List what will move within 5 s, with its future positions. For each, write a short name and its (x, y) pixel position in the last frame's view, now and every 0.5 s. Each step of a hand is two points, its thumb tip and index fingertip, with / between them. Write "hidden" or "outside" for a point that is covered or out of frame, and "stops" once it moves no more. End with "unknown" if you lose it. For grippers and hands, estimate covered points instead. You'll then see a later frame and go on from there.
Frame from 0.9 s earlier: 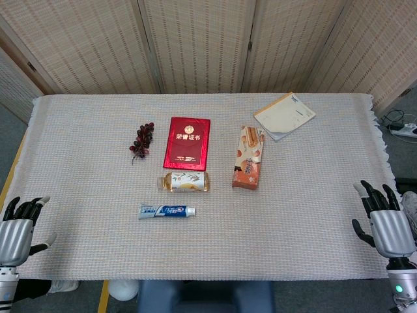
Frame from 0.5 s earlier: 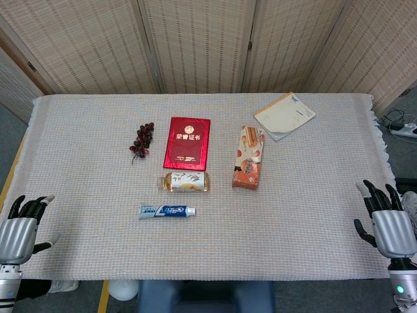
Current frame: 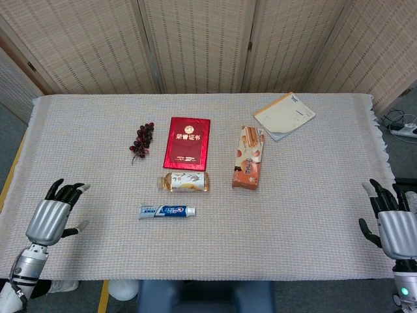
blue and white toothpaste tube: (167, 211) (167, 211) (167, 211) (168, 214) (169, 218) (168, 217) (169, 210) (178, 207) (189, 209) (193, 211) (194, 212)
left robot hand: (87, 222)/(89, 186) (129, 219)/(140, 190) (145, 224)/(155, 199) (157, 228)/(166, 206) (162, 227)/(170, 209) (165, 223)/(169, 209) (165, 217)/(167, 203) (174, 214)/(176, 200) (186, 217)/(188, 202) (190, 219)/(191, 203) (191, 221)/(193, 205)
right robot hand: (360, 219)/(363, 183) (363, 220)/(366, 184) (365, 221)/(369, 185) (366, 222)/(370, 186) (367, 223)/(371, 187) (367, 224)/(371, 187) (350, 222)/(349, 185) (303, 215)/(294, 180) (255, 214)/(238, 184) (237, 214)/(219, 183) (228, 212)/(209, 181)

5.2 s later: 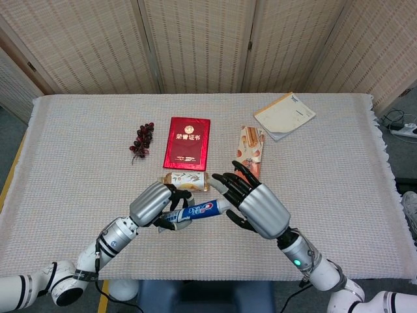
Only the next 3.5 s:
blue and white toothpaste tube: (194, 213) (194, 213) (193, 214) (192, 215) (186, 214) (174, 210) stops
left robot hand: (191, 221)/(193, 205) (190, 222)/(192, 206) (189, 224)/(192, 208) (190, 224)/(192, 208) (184, 222)/(187, 207) (171, 216)/(175, 202) (167, 214)/(175, 200) (139, 200)/(148, 181)
right robot hand: (227, 211)/(208, 180) (227, 208)/(209, 177) (229, 205)/(212, 173) (228, 205)/(209, 175) (237, 206)/(219, 176) (274, 201)/(265, 167) (300, 197)/(296, 162) (321, 199)/(319, 162)

